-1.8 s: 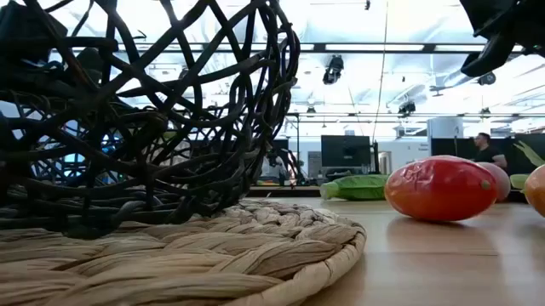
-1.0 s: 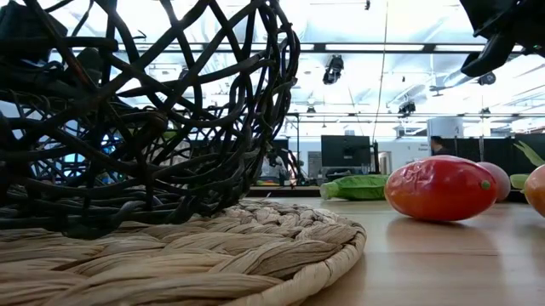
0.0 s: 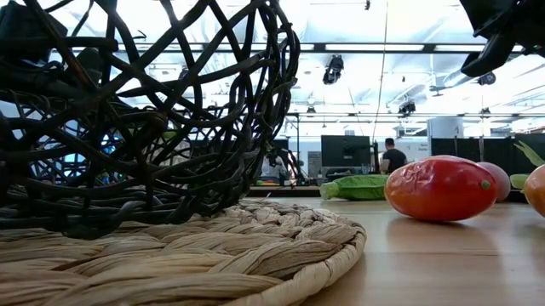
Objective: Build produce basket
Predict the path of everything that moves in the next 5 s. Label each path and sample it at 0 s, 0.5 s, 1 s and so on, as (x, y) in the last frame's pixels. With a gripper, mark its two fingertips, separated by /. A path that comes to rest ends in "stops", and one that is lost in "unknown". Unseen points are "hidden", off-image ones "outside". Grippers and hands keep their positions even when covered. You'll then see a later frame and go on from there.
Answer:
green and white leek: (535, 177) (535, 177) (535, 177) (535, 177) (535, 177) (535, 178) (536, 183) (536, 187) (528, 166) (488, 80) hidden
black robot gripper: (462, 71)/(470, 75) (477, 78)/(484, 82) (447, 79)/(456, 83) (414, 114)/(419, 119) (421, 130)/(429, 136) (459, 127)/(475, 133) outside outside outside outside outside

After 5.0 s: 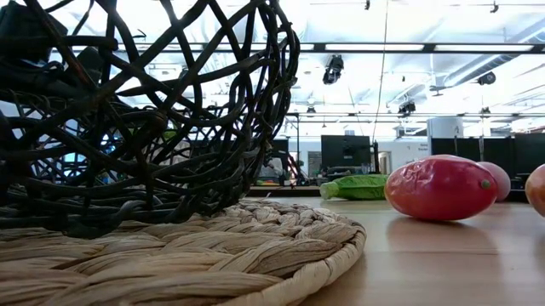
green and white leek: hidden (119, 59) (119, 121) (132, 124) (144, 126) (149, 128) stops
black wicker basket: (132, 110) (132, 110) (147, 110) (160, 111) (172, 112) (177, 112) stops
woven straw placemat: (166, 248) (166, 248) (177, 249) (201, 252) (225, 254) (234, 255) stops
black robot gripper: outside outside (65, 100)/(115, 95) outside outside outside (319, 155)/(342, 155) (324, 160)/(354, 161) (332, 168)/(373, 171) (308, 172)/(349, 175) (277, 174)/(315, 178)

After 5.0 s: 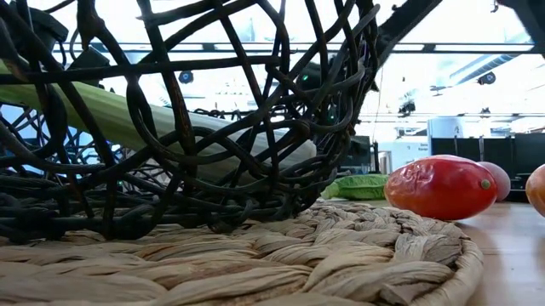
corn in green husk: (375, 187) (378, 187) (381, 188) (381, 188) (377, 188) (372, 185) (364, 164) (357, 144) (330, 123) (227, 101) (123, 78)
black robot gripper: (277, 174)/(315, 178) (318, 166)/(351, 171) (359, 158)/(386, 163) (378, 159)/(406, 163) (365, 175)/(403, 175) (353, 183)/(397, 182) (346, 164)/(382, 164) (339, 145)/(367, 147) (316, 126)/(338, 128) (226, 107)/(256, 107) (136, 89)/(175, 85)

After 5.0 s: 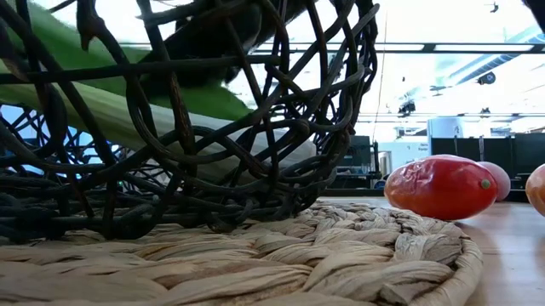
corn in green husk: (123, 78) (137, 77) (151, 75) (132, 85) (141, 82) (119, 91) stops
red-orange mango: (441, 188) (441, 188) (441, 188) (441, 188) (441, 188) (441, 188) (441, 188) (441, 188) (441, 188) (456, 187) (485, 188)
black robot gripper: (136, 89)/(175, 85) (136, 80)/(175, 79) (136, 71)/(175, 73) (156, 102)/(183, 95) (141, 85)/(179, 81) (129, 66)/(162, 88) (204, 34)/(220, 48) (373, 57)/(388, 73) (445, 103)/(465, 114) (409, 168)/(445, 166) (438, 196)/(477, 187)

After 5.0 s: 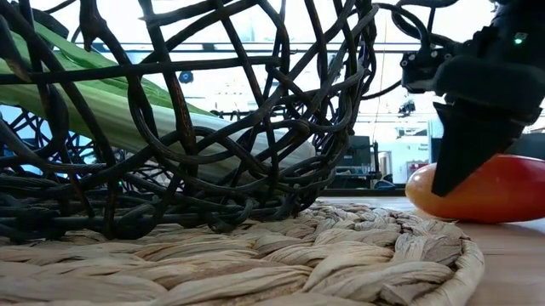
red-orange mango: (485, 188) (492, 188) (438, 108) (380, 27) hidden (66, 112) (89, 143) stops
black robot gripper: (438, 196)/(477, 187) (455, 202)/(486, 192) (416, 120)/(442, 112) (370, 34)/(393, 30) outside (61, 58)/(115, 72) outside outside outside outside (543, 166)/(543, 183)

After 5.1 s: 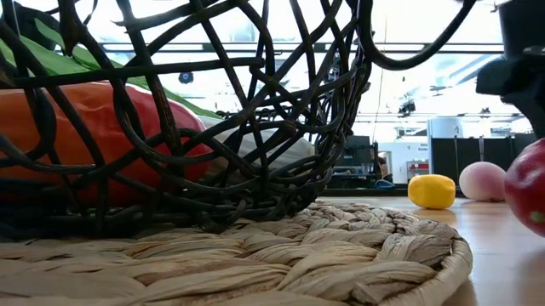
red-orange mango: (89, 143) (89, 143) (89, 143) (89, 143) (88, 143) (81, 145) (74, 146) stops
red-orange mango: (536, 188) (494, 7) hidden (227, 32) (227, 78) (244, 87) (262, 95) (276, 103) (283, 106) stops
black robot gripper: (543, 166)/(543, 183) outside outside (232, 16)/(267, 12) (241, 61)/(280, 58) (230, 62)/(295, 59) (219, 64)/(310, 59) outside outside (410, 89)/(438, 52) (409, 148)/(437, 130)

